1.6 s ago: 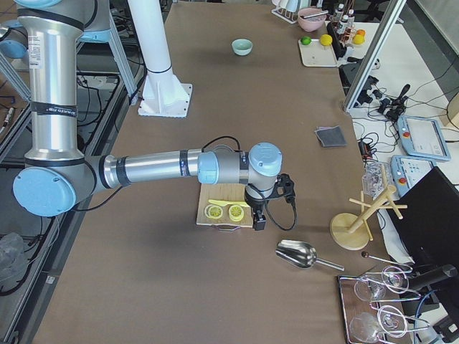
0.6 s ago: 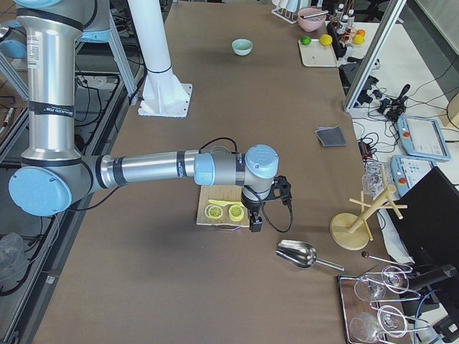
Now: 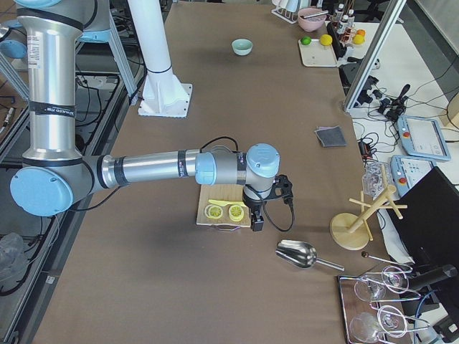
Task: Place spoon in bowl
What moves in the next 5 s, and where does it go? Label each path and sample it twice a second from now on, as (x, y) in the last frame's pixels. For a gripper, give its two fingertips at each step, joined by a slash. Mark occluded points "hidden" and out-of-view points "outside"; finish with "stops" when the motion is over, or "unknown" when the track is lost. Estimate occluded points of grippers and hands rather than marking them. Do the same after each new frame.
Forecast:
robot's left gripper: outside/(257, 3) outside/(257, 3) outside/(258, 2) outside/(256, 2) outside/(256, 3) (255, 11)/(253, 15) (249, 24)/(246, 29) (243, 33)/(241, 38) (243, 38)/(240, 42) (243, 40)/(241, 43) (242, 43)/(242, 43)

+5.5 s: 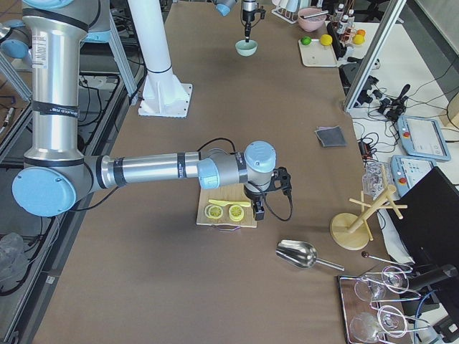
light green bowl: (246, 48) (246, 66) (243, 83) (239, 89) (237, 93) (236, 94) stops
white spoon: hidden hidden (227, 176) (227, 176) (227, 176) (227, 176) (227, 176) (233, 164) (242, 146) (247, 128) (245, 110)
robot's left gripper: (247, 44)/(247, 44) (248, 58)/(248, 58) (241, 78)/(241, 78) (237, 84)/(237, 84) (234, 87)/(235, 87) (234, 87)/(234, 87) (234, 87)/(234, 87) (234, 84)/(234, 87) (236, 69)/(237, 75) (243, 52)/(242, 58) (250, 40)/(248, 46)
robot's right gripper: (251, 192)/(256, 214) (252, 171)/(253, 192) (245, 163)/(244, 182) (240, 160)/(239, 178) (237, 163)/(236, 180) (234, 167)/(233, 181) (232, 173)/(232, 179) (232, 174)/(232, 178) (241, 161)/(241, 164) (253, 122)/(252, 124) (247, 96)/(246, 99)

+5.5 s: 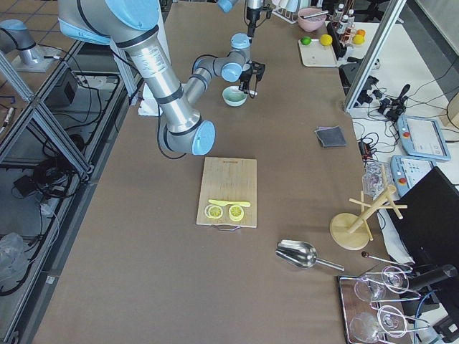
robot's left gripper: (251, 39)/(249, 45) (253, 39)/(250, 44) (255, 29)/(252, 35) (257, 11)/(253, 17) outside/(251, 5) stops
robot's right gripper: (247, 91)/(246, 94) (250, 91)/(246, 102) (256, 110)/(253, 125) (256, 154)/(258, 173) (250, 200)/(255, 223) (247, 215)/(252, 240) stops

